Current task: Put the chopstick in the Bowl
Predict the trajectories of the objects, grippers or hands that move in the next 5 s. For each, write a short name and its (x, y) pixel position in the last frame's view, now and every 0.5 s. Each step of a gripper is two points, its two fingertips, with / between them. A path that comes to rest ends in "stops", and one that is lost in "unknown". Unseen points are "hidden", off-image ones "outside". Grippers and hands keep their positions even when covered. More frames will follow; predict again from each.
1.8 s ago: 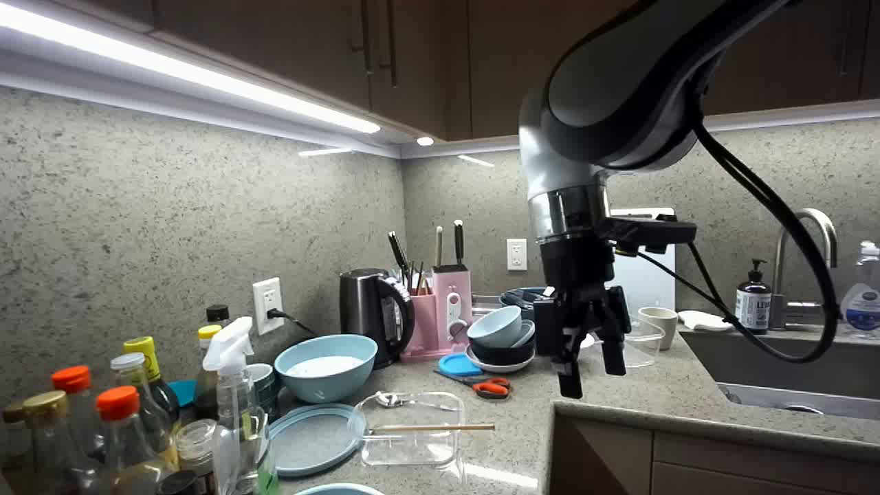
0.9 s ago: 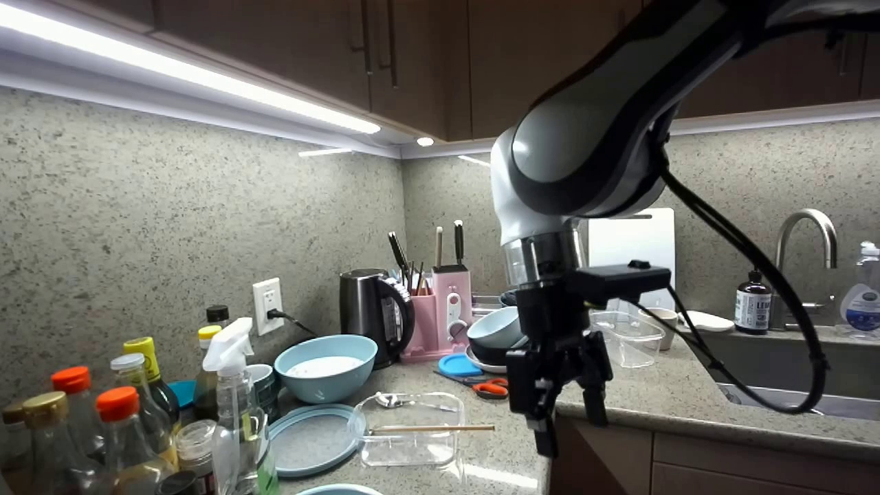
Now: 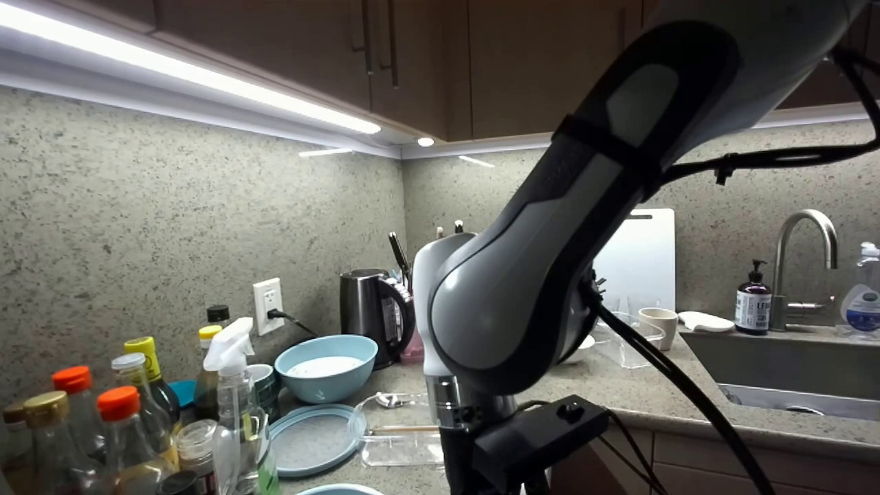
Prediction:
gripper: outside outside outside outside outside outside outside outside outside (441, 456)/(435, 456) (410, 401)/(405, 400)

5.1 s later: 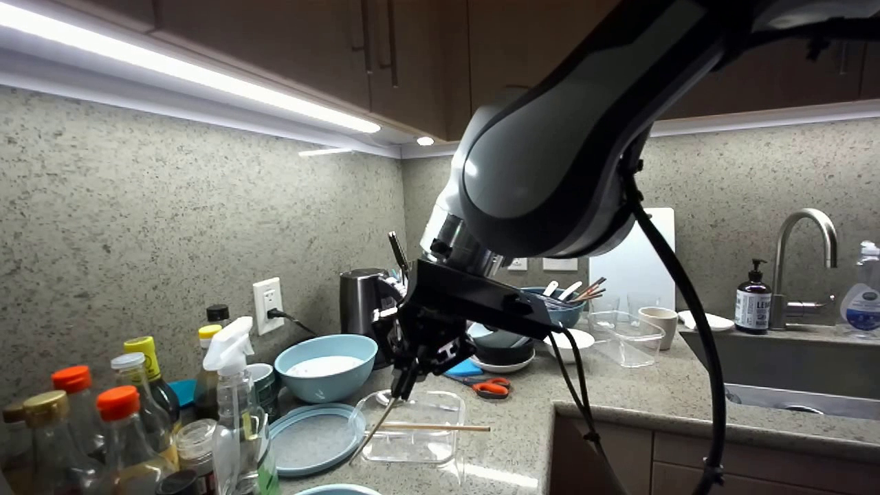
wooden chopstick: (377, 425) (367, 472) (435, 454) (435, 454) (435, 454) (435, 454) (435, 454) (435, 454) (435, 454) (425, 455) (426, 460)
gripper: (402, 396)/(396, 394) (365, 363)/(359, 362) (370, 340)/(362, 338) (393, 357)/(358, 348) (424, 396)/(370, 367) (450, 401)/(396, 370) (474, 445)/(419, 416) (465, 470)/(411, 443) (438, 484)/(397, 466) (419, 472)/(406, 466) (415, 466)/(410, 464)

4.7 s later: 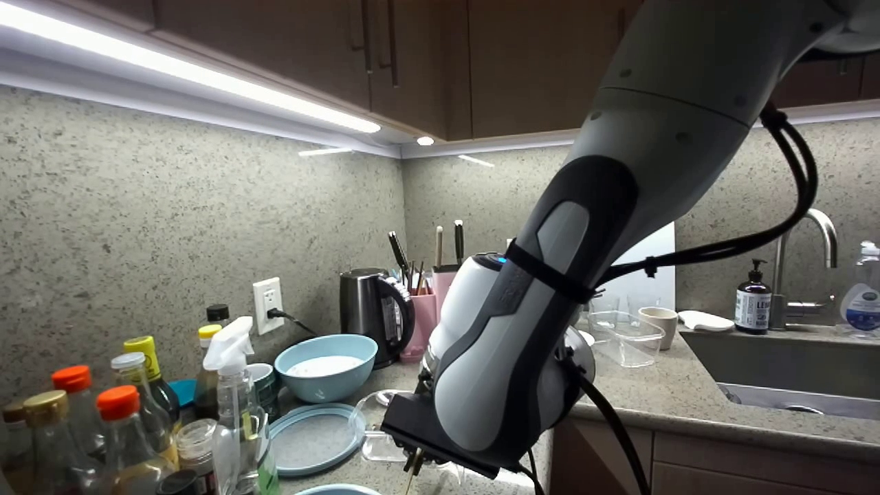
wooden chopstick: (418, 455) (433, 464) (432, 463) (407, 449) (374, 446) (339, 452) (345, 463) hidden hidden hidden (343, 459)
gripper: (413, 470)/(408, 468) (427, 470)/(422, 469) (449, 455)/(443, 456) (417, 469)/(410, 469) (372, 434)/(366, 431) (347, 455)/(341, 451) outside outside outside outside (343, 466)/(336, 464)

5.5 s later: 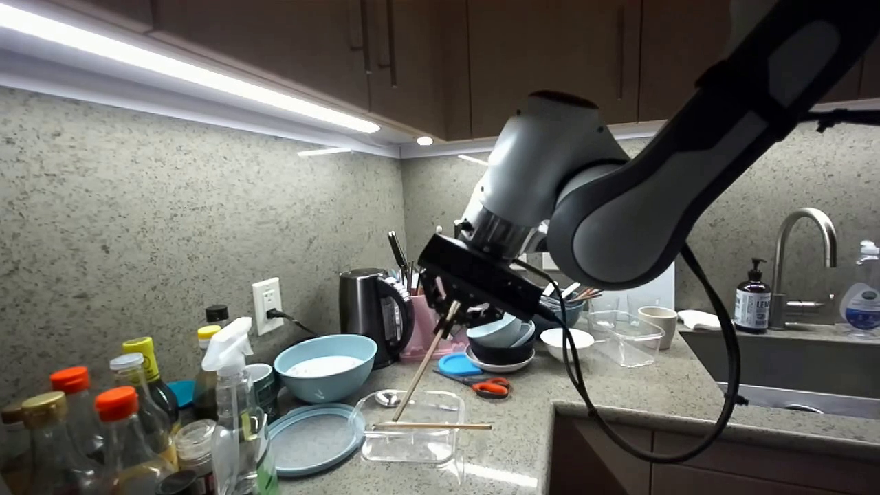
wooden chopstick: (426, 360) (428, 371) (429, 381) (426, 369) (448, 365) (451, 376) (471, 390) (490, 388) (470, 390) (445, 402) (438, 413)
gripper: (443, 335)/(438, 333) (444, 342)/(439, 339) (432, 353)/(427, 352) (431, 344)/(426, 343) (446, 365)/(441, 364) (440, 372)/(436, 372) (461, 403)/(456, 404) (481, 415)/(476, 417) (456, 408)/(452, 409) (419, 397)/(415, 398) (423, 411)/(420, 412)

